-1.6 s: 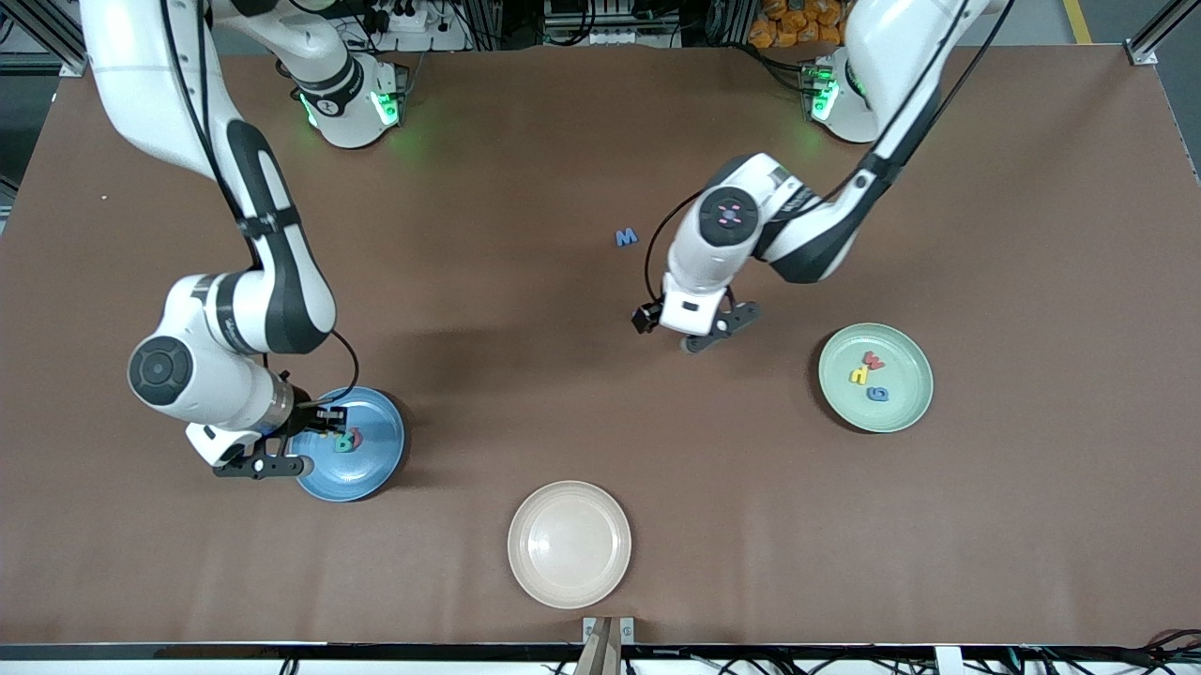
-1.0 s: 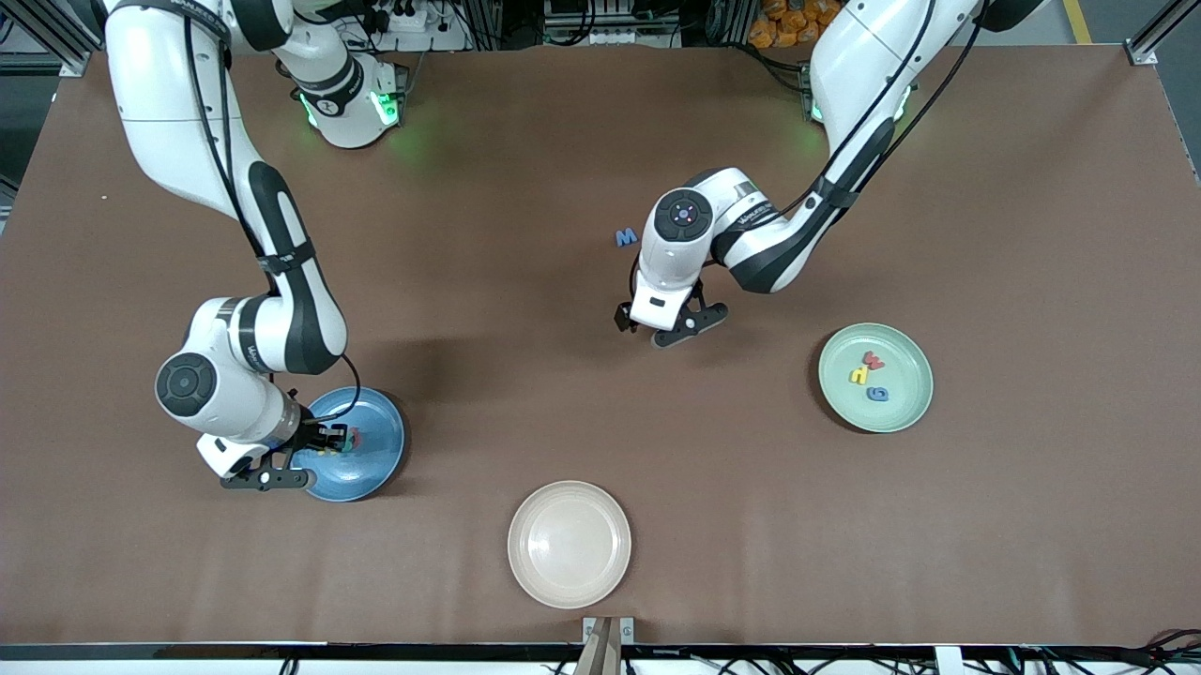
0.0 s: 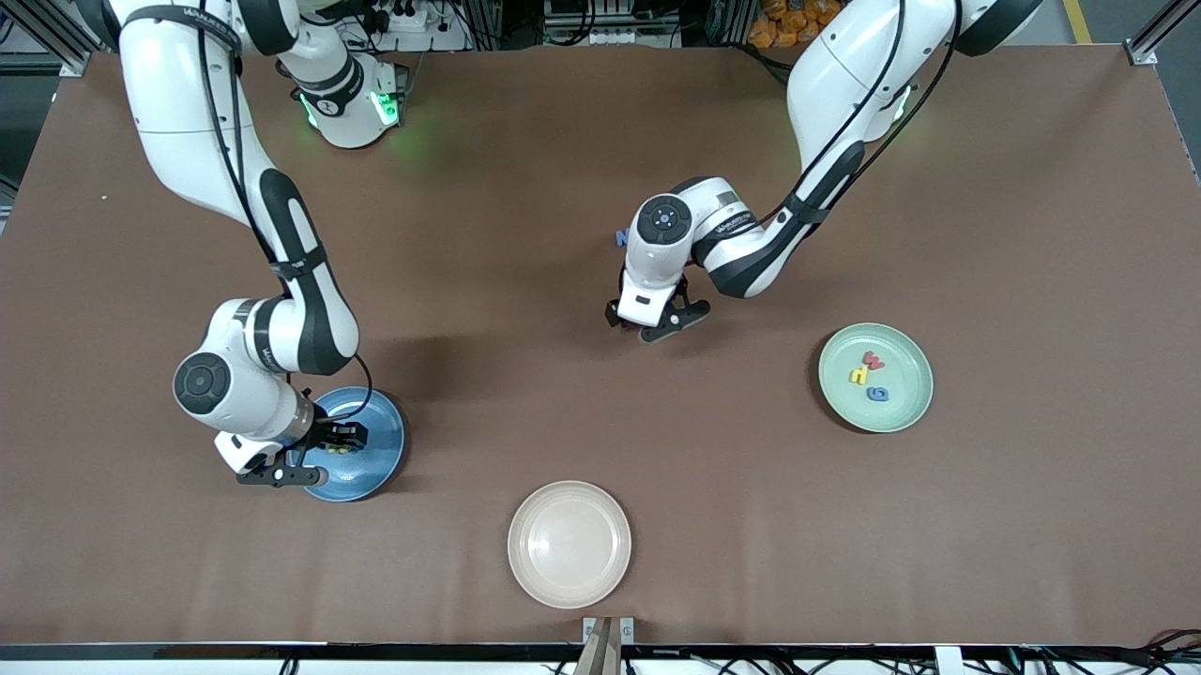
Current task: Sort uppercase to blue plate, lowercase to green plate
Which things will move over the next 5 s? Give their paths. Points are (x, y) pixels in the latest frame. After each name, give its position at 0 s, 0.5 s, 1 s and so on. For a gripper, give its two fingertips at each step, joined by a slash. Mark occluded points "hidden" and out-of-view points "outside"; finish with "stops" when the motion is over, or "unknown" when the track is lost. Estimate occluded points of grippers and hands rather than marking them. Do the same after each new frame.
robot's left gripper: (622, 322)/(661, 303) (622, 319)/(655, 302) (624, 318)/(649, 305) (625, 318)/(649, 307) (625, 319)/(650, 308) (626, 319)/(650, 309) (629, 318)/(648, 311) (641, 321)/(660, 314) (698, 336)/(719, 331) (778, 345)/(802, 343) (859, 353)/(883, 353)
robot's right gripper: (324, 444)/(358, 444) (331, 435)/(382, 433) (338, 416)/(391, 411) (341, 386)/(397, 381) (355, 324)/(415, 318) (390, 273)/(451, 266) (392, 269)/(453, 262) (419, 254)/(479, 248) (496, 216)/(555, 211) (571, 206)/(624, 202) (600, 221)/(648, 215)

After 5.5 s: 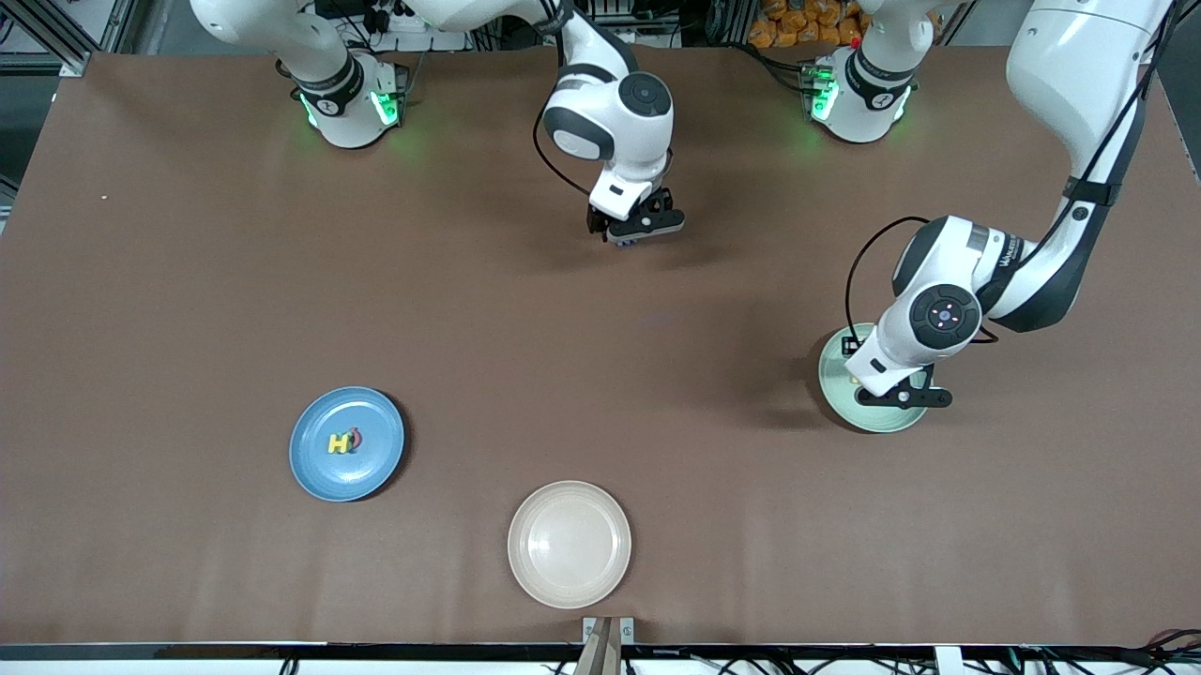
robot's left gripper: (860, 355)/(896, 354) (869, 365)/(926, 359) (942, 374)/(1005, 363) (1009, 351)/(1079, 333) (1046, 335)/(1122, 313) (1056, 319)/(1134, 296) (1058, 314)/(1137, 292) (1055, 303)/(1132, 281) (1035, 301)/(1113, 282) (993, 286)/(1067, 271) (988, 275)/(1061, 261)
robot's right gripper: (604, 238)/(647, 229) (605, 246)/(645, 235) (604, 244)/(641, 234) (605, 245)/(639, 235) (616, 242)/(634, 237) (606, 249)/(626, 245) (506, 308)/(528, 302) (345, 383)/(368, 375) (305, 410)/(328, 402) (301, 435)/(324, 430) (321, 445)/(343, 441)

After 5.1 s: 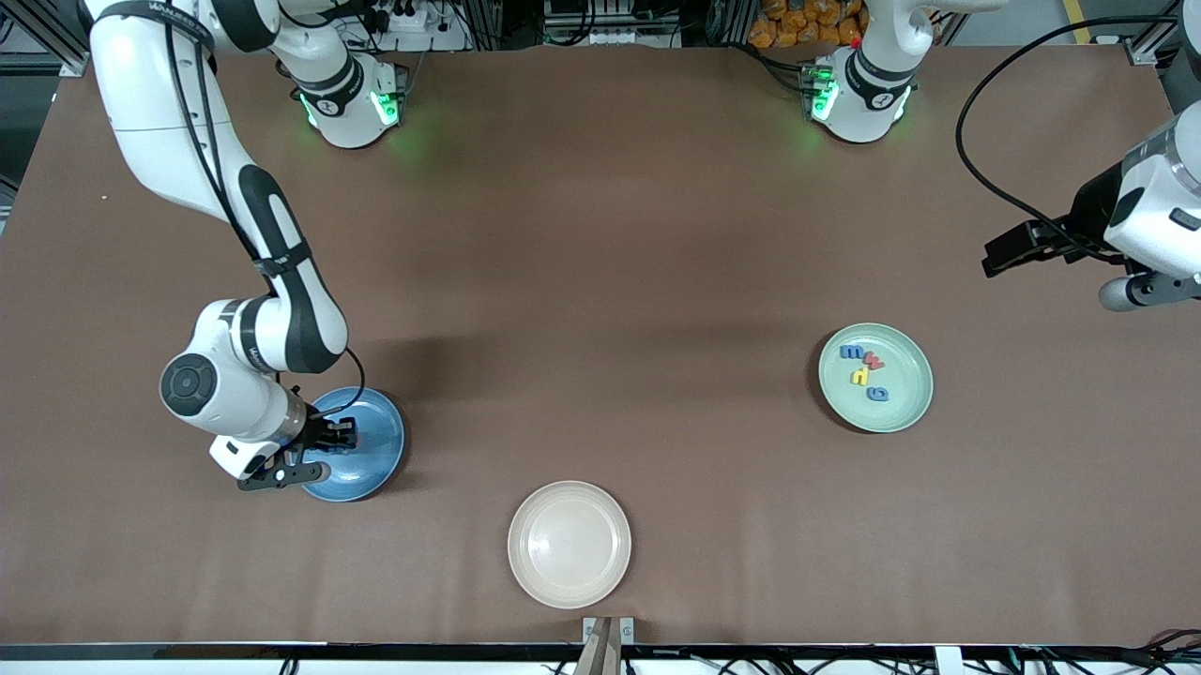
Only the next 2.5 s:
robot's right gripper: (327, 446)/(349, 443) (306, 452)/(353, 445) (294, 440)/(348, 429) (235, 411)/(297, 398) (164, 332)/(233, 318) (120, 277)/(193, 265)

